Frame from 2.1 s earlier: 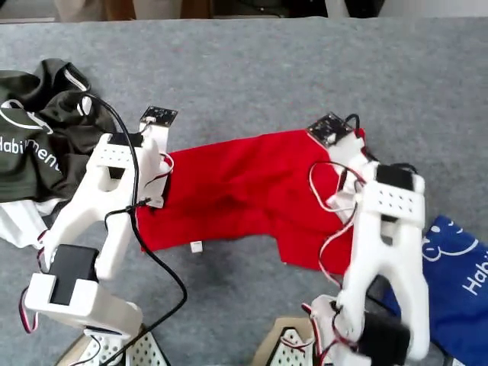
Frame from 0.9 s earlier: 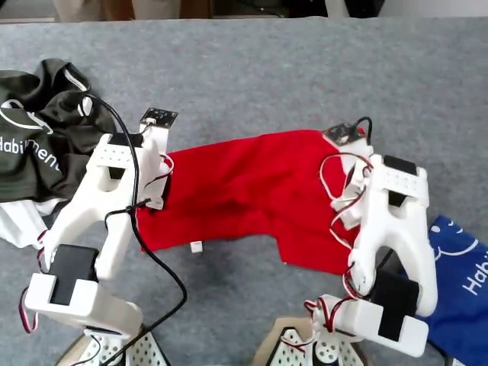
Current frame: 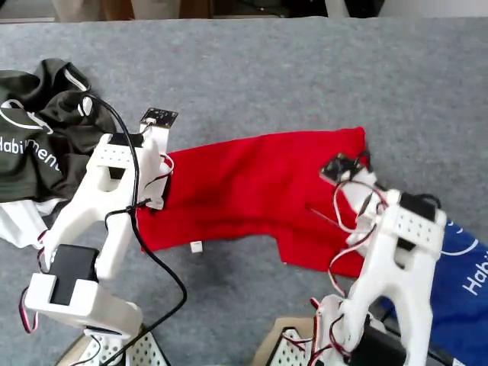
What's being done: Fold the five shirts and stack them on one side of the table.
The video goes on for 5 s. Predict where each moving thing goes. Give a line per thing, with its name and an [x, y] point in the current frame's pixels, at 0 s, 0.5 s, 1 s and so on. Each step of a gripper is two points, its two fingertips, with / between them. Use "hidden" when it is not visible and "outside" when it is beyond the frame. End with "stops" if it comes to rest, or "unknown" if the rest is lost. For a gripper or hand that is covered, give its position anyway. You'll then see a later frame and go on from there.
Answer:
red shirt: [264, 194] [264, 194] [264, 195] [263, 195] [262, 196] [262, 196] [260, 192] [258, 186] stops
left gripper: [155, 199]/[161, 200] [152, 206]/[159, 207] [150, 205]/[157, 205] [143, 207]/[149, 208] [134, 187]/[141, 187] [147, 168]/[153, 168] [151, 155]/[157, 155] [146, 143]/[152, 143] [144, 143]/[150, 142] [143, 146]/[149, 145] [145, 174]/[151, 174]
right gripper: [355, 236]/[359, 233] [351, 245]/[355, 241] [350, 245]/[354, 241] [353, 242]/[358, 238] [369, 216]/[374, 212] [356, 161]/[360, 157] [349, 150]/[354, 146] [349, 146]/[354, 143] [355, 153]/[359, 149] [343, 192]/[348, 188] [324, 220]/[329, 216]

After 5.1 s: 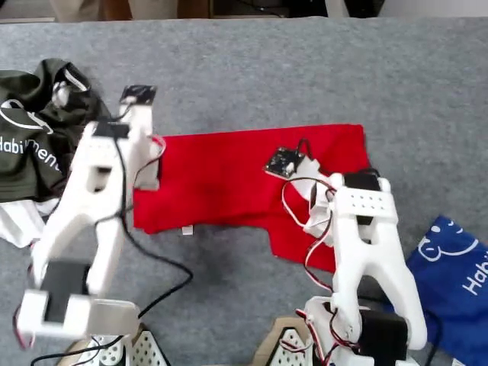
left gripper: [146, 180]/[152, 180] [132, 192]/[138, 192] [130, 193]/[136, 193] [130, 194]/[136, 194] [130, 194]/[136, 194] [130, 195]/[136, 195] [130, 195]/[136, 195] [130, 195]/[136, 195] [130, 196]/[136, 196] stops
right gripper: [320, 226]/[325, 222] [320, 214]/[325, 210] [320, 211]/[324, 207] [316, 224]/[321, 220] [311, 231]/[315, 226] [309, 227]/[313, 221] [305, 241]/[309, 236] [305, 240]/[308, 234] [297, 244]/[300, 239] [297, 247]/[300, 242] [296, 249]/[300, 243]

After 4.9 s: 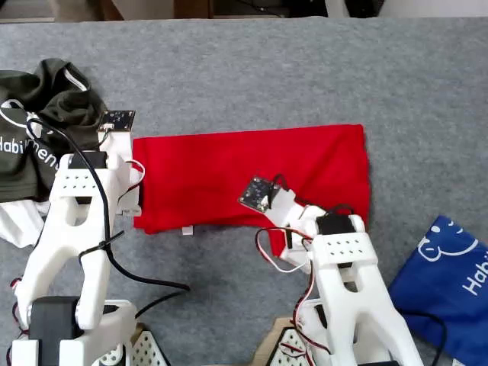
left gripper: [130, 200]/[136, 200] [130, 200]/[136, 200] [130, 200]/[136, 200] [130, 200]/[136, 200] [130, 200]/[136, 200] [130, 200]/[136, 200] [130, 200]/[136, 200] [130, 197]/[136, 197] [130, 190]/[136, 190] [155, 184]/[161, 184] [154, 187]/[160, 187]
right gripper: [297, 249]/[300, 244] [296, 246]/[300, 241] [296, 245]/[300, 240] [295, 251]/[299, 246] [296, 259]/[299, 253] [291, 253]/[295, 248] [294, 254]/[297, 249] [288, 261]/[292, 255] [300, 256]/[303, 251] [314, 225]/[317, 220] [324, 201]/[327, 197]

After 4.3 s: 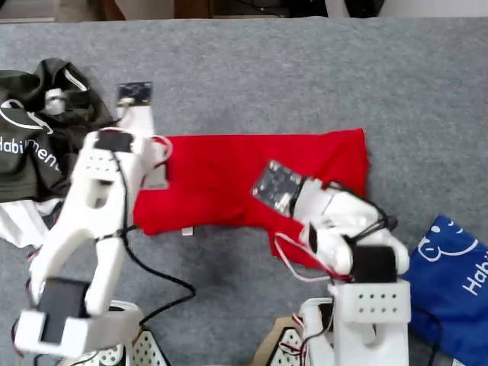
left gripper: [155, 182]/[161, 182] [154, 185]/[161, 186] [154, 189]/[160, 189] [145, 187]/[151, 188] [133, 179]/[140, 181] [135, 183]/[142, 184] [131, 194]/[137, 196] stops
right gripper: [310, 235]/[313, 230] [320, 211]/[323, 206] [330, 187]/[334, 183] [335, 172]/[339, 169] [326, 181]/[330, 176] [312, 227]/[315, 221] [312, 265]/[315, 246] [311, 272]/[314, 242] [310, 274]/[313, 242] [309, 273]/[312, 244] [309, 263]/[310, 249]

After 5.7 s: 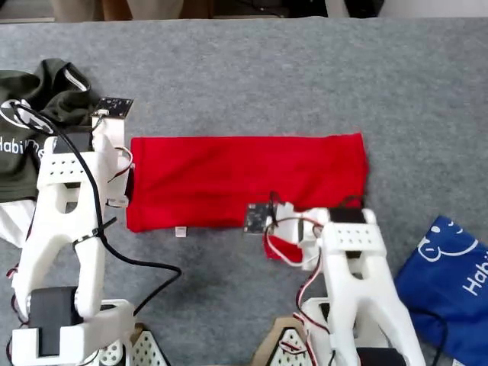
red shirt: [253, 188] [247, 180] [245, 178] [245, 178] [244, 178] [241, 178] [238, 178] [237, 177] [249, 173] [275, 172] [291, 172]
left gripper: [121, 194]/[127, 195] [121, 195]/[127, 196] [121, 195]/[127, 196] [119, 193]/[133, 191] [115, 190]/[143, 183] [121, 188]/[143, 182] [129, 186]/[141, 183] [137, 176]/[142, 174] [168, 139]/[174, 138] [252, 146]/[258, 147] [307, 155]/[313, 156]
right gripper: [307, 246]/[307, 240] [310, 187]/[311, 181] [308, 163]/[309, 157] [315, 158]/[317, 150] [327, 166]/[333, 155] [330, 166]/[336, 156] [331, 166]/[336, 157] [365, 160]/[370, 152] [456, 152]/[461, 144] outside outside

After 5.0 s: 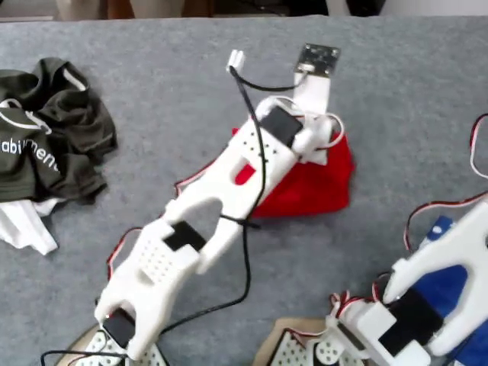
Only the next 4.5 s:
left gripper: [307, 155]/[313, 156] [332, 159]/[339, 162] [325, 157]/[353, 161] [243, 128]/[255, 127] [252, 149]/[258, 149] [243, 137]/[249, 136] [246, 133]/[252, 133] [249, 140]/[255, 140] [249, 143]/[255, 143] [247, 144]/[253, 144]
right gripper: outside outside [480, 167]/[485, 160] [364, 143]/[368, 139] [338, 146]/[342, 143] [339, 146]/[343, 142] [342, 135]/[346, 131] [333, 161]/[338, 157] [339, 201]/[343, 197] [344, 188]/[348, 184]

